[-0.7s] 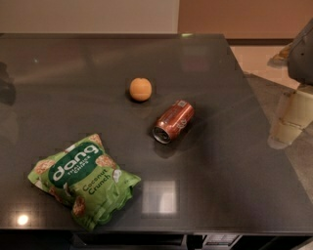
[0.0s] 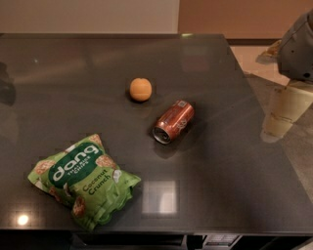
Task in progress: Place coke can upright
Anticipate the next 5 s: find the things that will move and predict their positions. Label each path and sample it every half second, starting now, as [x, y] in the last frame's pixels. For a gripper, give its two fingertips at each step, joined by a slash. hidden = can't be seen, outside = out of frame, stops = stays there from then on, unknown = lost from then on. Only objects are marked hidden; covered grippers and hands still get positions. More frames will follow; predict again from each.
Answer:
robot gripper: [257, 60]/[268, 140] [226, 62]/[246, 136] [195, 64]/[224, 133] [167, 70]/[205, 134] [150, 84]/[197, 142] [144, 95]/[196, 148] [142, 105]/[200, 152] [143, 112]/[201, 152] [145, 115]/[196, 148] [154, 122]/[180, 140] [158, 119]/[180, 136]

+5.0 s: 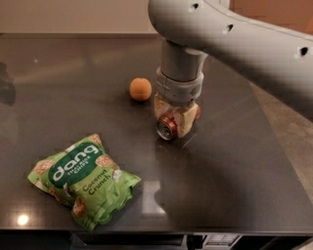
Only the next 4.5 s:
red coke can: [178, 120] [186, 106] [189, 103] [190, 105] [191, 106] [190, 110] [193, 113] [195, 115] stops
robot gripper: [158, 119]/[180, 136] [168, 97]/[184, 120] [174, 89]/[185, 114] [178, 88]/[184, 112] [182, 87]/[184, 110] [188, 89]/[186, 112] [192, 92]/[189, 114] [196, 94]/[192, 116] [197, 95]/[193, 116] [201, 90]/[198, 127]

